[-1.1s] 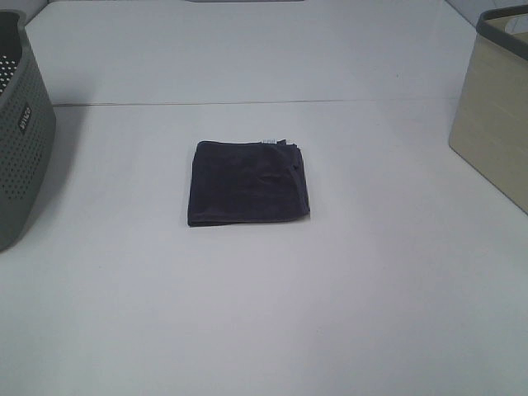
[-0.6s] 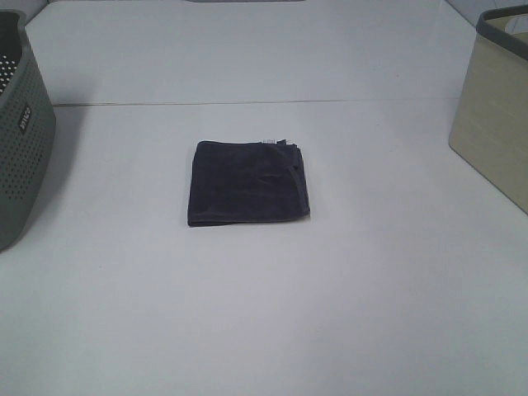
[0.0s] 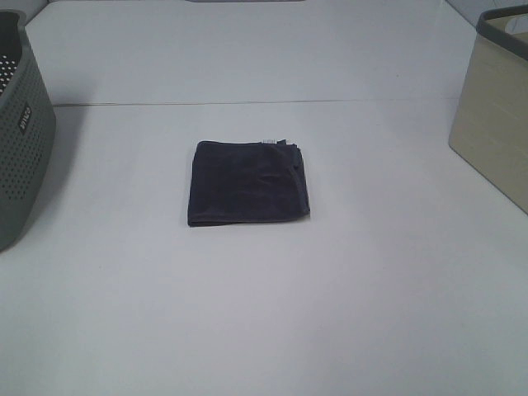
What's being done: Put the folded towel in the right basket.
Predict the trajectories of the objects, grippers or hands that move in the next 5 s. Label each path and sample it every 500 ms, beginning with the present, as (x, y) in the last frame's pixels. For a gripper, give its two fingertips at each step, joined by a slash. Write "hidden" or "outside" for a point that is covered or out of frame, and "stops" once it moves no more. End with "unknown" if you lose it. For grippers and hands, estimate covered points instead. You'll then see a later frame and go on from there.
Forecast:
black robot gripper: outside outside outside outside outside outside (404, 7)/(471, 46) (297, 109)/(351, 133) (283, 137)/(329, 163) (277, 155)/(308, 173) (272, 170)/(284, 173)

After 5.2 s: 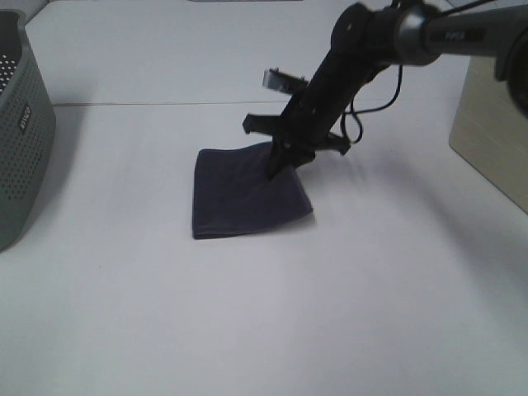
dark folded towel: (248, 191) (454, 55) hidden hidden hidden hidden hidden hidden hidden hidden hidden

